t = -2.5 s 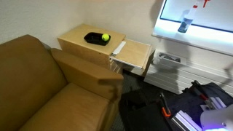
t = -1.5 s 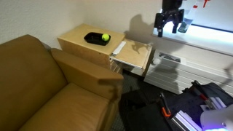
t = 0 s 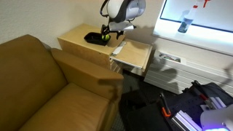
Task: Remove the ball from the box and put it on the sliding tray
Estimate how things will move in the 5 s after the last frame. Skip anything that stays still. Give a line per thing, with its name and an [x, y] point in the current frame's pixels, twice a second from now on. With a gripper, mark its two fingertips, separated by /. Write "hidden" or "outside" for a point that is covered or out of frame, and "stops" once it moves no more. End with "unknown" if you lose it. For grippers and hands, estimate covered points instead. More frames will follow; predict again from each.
yellow tennis ball: [106, 37] [106, 37] [106, 37] [106, 37] [106, 37] hidden hidden [106, 26] [115, 23] [131, 16] [138, 19]
gripper: [116, 38]/[105, 39] [118, 39]/[107, 40] [110, 29]/[100, 31] [111, 31]/[101, 33] [112, 35]/[102, 37] [109, 37]/[100, 38] [107, 36]/[101, 37] [106, 30]/[100, 31] [116, 17]/[108, 18] [135, 11]/[126, 12] [150, 20]/[141, 19]

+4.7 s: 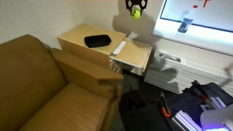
yellow tennis ball: [136, 14] [138, 21] [141, 28] [143, 35] [143, 38] [143, 41] [142, 46] [141, 50] [142, 44] [144, 45] [147, 48]
gripper: [140, 15]/[132, 15] [149, 23]/[140, 22] [148, 28]/[139, 26] [147, 36]/[139, 35] [147, 42]/[139, 41] [148, 44]/[140, 43] [148, 48]/[140, 47] [145, 51]/[138, 51] [145, 45]/[138, 44] [148, 47]/[141, 45] [150, 49]/[144, 48]

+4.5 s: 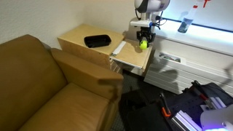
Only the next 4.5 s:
yellow tennis ball: [143, 45] [147, 48] [145, 50] [144, 51] [143, 51] [143, 50] [143, 49] [142, 51] [141, 52] [140, 54]
gripper: [148, 47]/[141, 45] [151, 50]/[144, 49] [151, 54]/[144, 54] [147, 53]/[140, 53] [145, 53]/[139, 53] [143, 50]/[138, 49] [148, 51]/[143, 50] [148, 53]/[143, 52] [145, 53]/[140, 51] [144, 56]/[139, 55]

